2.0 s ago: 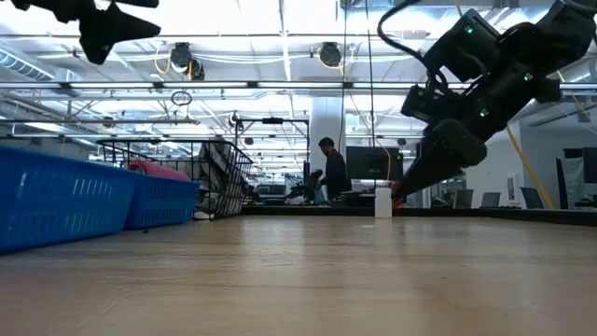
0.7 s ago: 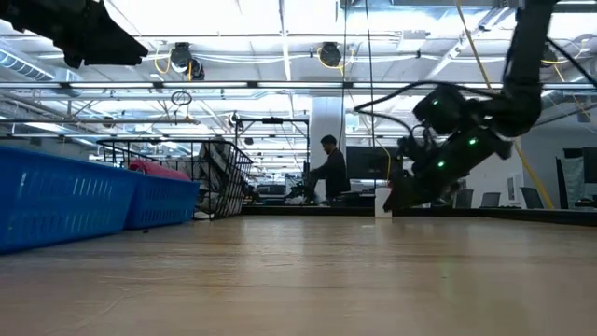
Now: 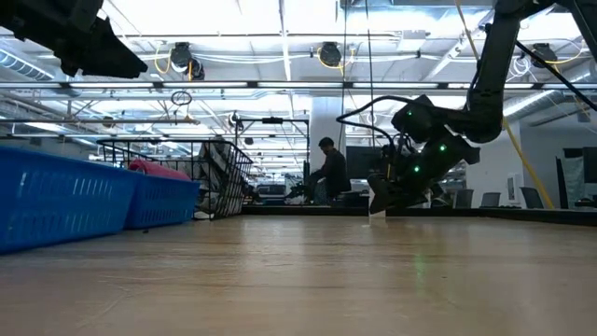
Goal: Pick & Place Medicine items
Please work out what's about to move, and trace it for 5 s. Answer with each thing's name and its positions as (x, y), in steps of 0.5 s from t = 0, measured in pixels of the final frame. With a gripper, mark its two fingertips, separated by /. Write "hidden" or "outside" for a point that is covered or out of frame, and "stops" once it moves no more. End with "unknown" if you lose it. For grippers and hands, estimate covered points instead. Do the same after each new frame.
white plastic medicine bottle: (378, 203) (370, 187) (363, 171) (354, 155) (349, 142) (350, 141) (352, 144) (353, 146) (285, 137) (171, 123) (57, 108)
robot's left gripper: (143, 75)/(150, 69) (145, 86)/(153, 81) (150, 102)/(160, 99) (182, 116)/(192, 105) (256, 105)/(266, 84) (352, 100)/(361, 76) (351, 132)/(361, 118) (360, 144)/(365, 135) (339, 124)/(341, 116) (234, 88)/(233, 75) (91, 99)/(74, 86)
robot's right gripper: (373, 218)/(391, 216) (376, 216)/(387, 214) (373, 196)/(378, 194) (357, 180)/(356, 181) (349, 166)/(345, 168) (352, 165)/(347, 168) (352, 167)/(347, 169) (355, 171)/(350, 173) (354, 169)/(348, 171) (366, 178)/(357, 180) (361, 175)/(354, 177)

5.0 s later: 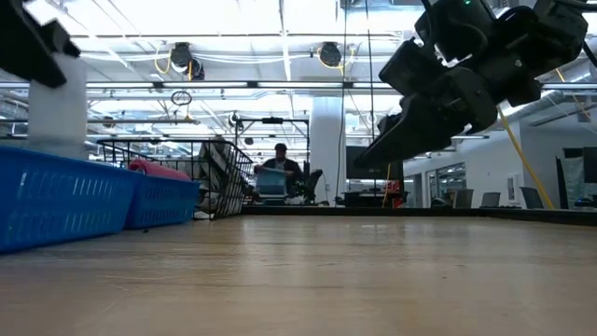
white plastic medicine bottle: (57, 108) (41, 166) (42, 190) (45, 200) stops
robot's left gripper: (91, 99)/(74, 86) (74, 155)/(59, 146) (82, 177)/(68, 170) (84, 173)/(65, 161) (123, 29)/outside outside (136, 32)/(121, 8) (142, 56)/(128, 36) (144, 68)/(128, 49) (143, 68)/(127, 49) (143, 73)/(126, 56)
robot's right gripper: (361, 175)/(354, 177) (355, 164)/(349, 168) (356, 165)/(349, 169) (356, 165)/(349, 169) (356, 165)/(349, 169) (356, 166)/(348, 167) (367, 110)/(361, 122) (433, 78)/(423, 90) (455, 86)/(444, 97) (481, 73)/(461, 88) (494, 85)/(473, 97)

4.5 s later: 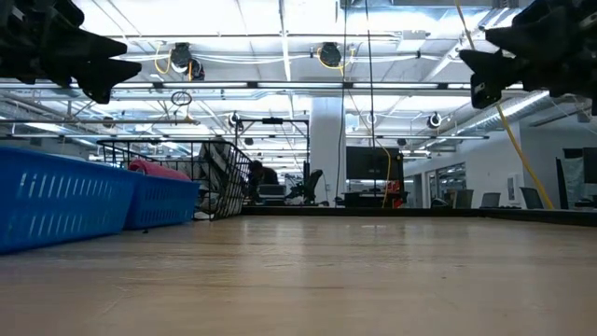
robot's right gripper: (481, 73)/(461, 88) (494, 85)/(473, 97) (467, 118)/(458, 126) stops

